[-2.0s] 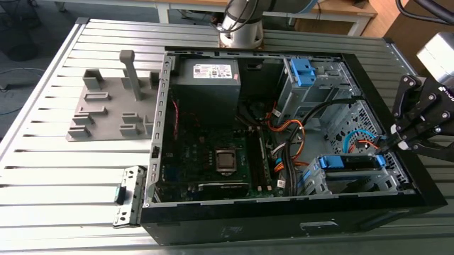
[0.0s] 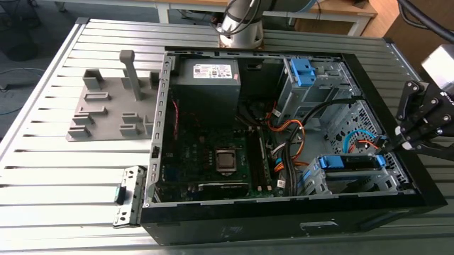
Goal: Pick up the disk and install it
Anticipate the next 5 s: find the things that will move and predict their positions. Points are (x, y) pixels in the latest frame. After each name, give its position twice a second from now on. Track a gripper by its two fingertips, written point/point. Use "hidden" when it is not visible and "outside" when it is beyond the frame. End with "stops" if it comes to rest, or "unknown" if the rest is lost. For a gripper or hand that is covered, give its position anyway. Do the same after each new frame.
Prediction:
gripper: (395, 148)/(395, 148) (390, 147)/(390, 148) (388, 147)/(388, 147) (388, 147)/(388, 147) (386, 143)/(390, 151) (386, 143)/(390, 151) (385, 141)/(391, 153) (385, 142)/(391, 154) (383, 145)/(389, 156) stops

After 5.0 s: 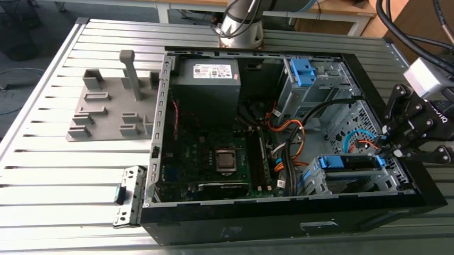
gripper: (381, 145)/(387, 156) (381, 145)/(387, 156) (383, 149)/(385, 153) (383, 149)/(385, 153) (383, 149)/(385, 152) (386, 146)/(388, 150) (384, 146)/(386, 149) (379, 147)/(381, 151) (374, 149)/(376, 152) (373, 151)/(374, 155) (372, 152)/(374, 155)

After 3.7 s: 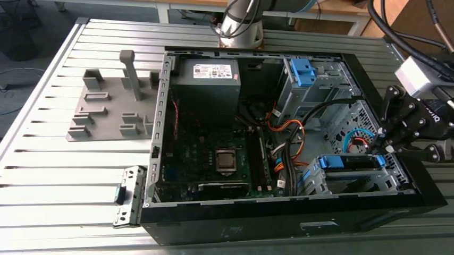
gripper: (377, 148)/(379, 152) (373, 149)/(375, 153) (372, 151)/(374, 155) (372, 152)/(374, 156) (371, 152)/(373, 156) (370, 152)/(372, 156) (369, 153)/(371, 157) (368, 154)/(370, 158) stops

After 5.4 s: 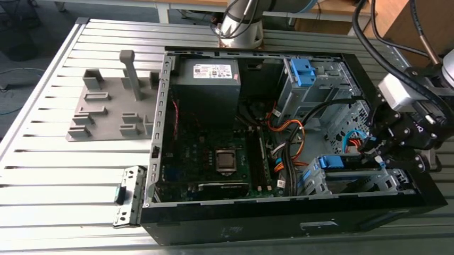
gripper: (365, 151)/(370, 162) (368, 148)/(373, 159) (369, 146)/(374, 157) (371, 149)/(373, 153) (376, 151)/(376, 151) (381, 147)/(381, 148) (385, 146)/(385, 146) (391, 140)/(391, 141) stops

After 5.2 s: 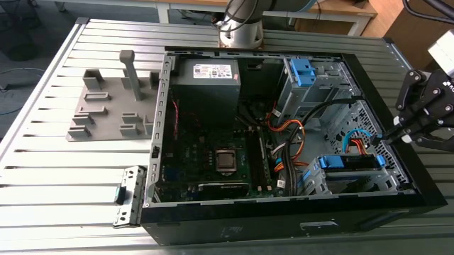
gripper: (392, 139)/(392, 140) (389, 134)/(395, 145) (387, 132)/(395, 147) (382, 132)/(389, 147) (378, 132)/(385, 147) (376, 132)/(383, 147) (375, 132)/(383, 147) (377, 136)/(380, 143) (378, 138)/(379, 142) stops

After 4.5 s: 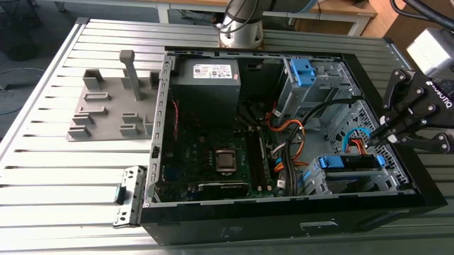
blue SATA data cable: (358, 136) (357, 137) (356, 138) (354, 138) (353, 139) (352, 140) (351, 140) stops
gripper: (377, 138)/(379, 142) (377, 141)/(379, 145) (376, 143)/(378, 147) (372, 145)/(374, 149) (368, 147)/(370, 151) (366, 148)/(368, 152) (365, 149)/(366, 153) (364, 150)/(365, 154) (363, 151)/(364, 155) stops

